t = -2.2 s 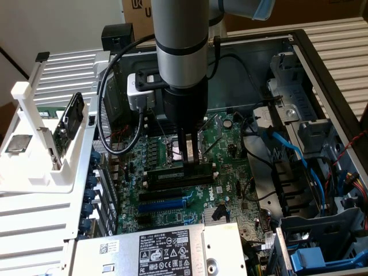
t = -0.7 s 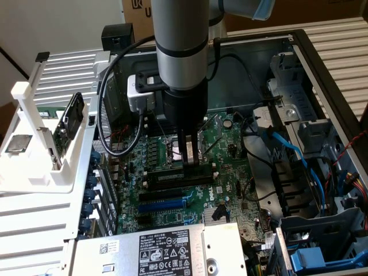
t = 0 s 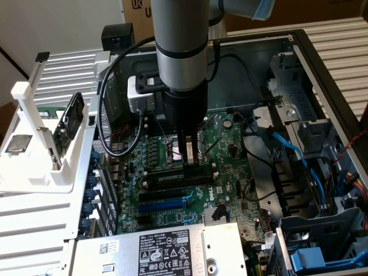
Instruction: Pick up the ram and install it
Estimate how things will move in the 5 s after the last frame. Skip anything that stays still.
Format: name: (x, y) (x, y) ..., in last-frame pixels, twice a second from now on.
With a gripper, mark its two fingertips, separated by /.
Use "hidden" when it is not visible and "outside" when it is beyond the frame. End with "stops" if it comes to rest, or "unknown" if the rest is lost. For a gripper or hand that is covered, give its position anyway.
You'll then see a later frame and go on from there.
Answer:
black robot gripper: (189, 173)/(189, 170) (189, 173)/(189, 169) (189, 173)/(188, 169) (189, 174)/(188, 170) (189, 174)/(188, 171) (189, 175)/(188, 172) (189, 176)/(188, 171) (189, 176)/(188, 170) (189, 177)/(187, 169) (188, 173)/(187, 162) (187, 171)/(186, 159)

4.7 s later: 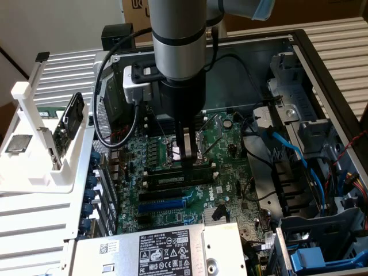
black robot gripper: (187, 171)/(186, 159) (187, 170)/(186, 159) (187, 170)/(186, 159) (187, 169)/(186, 161) (187, 168)/(186, 163) (187, 168)/(186, 164) (186, 168)/(185, 164) stops

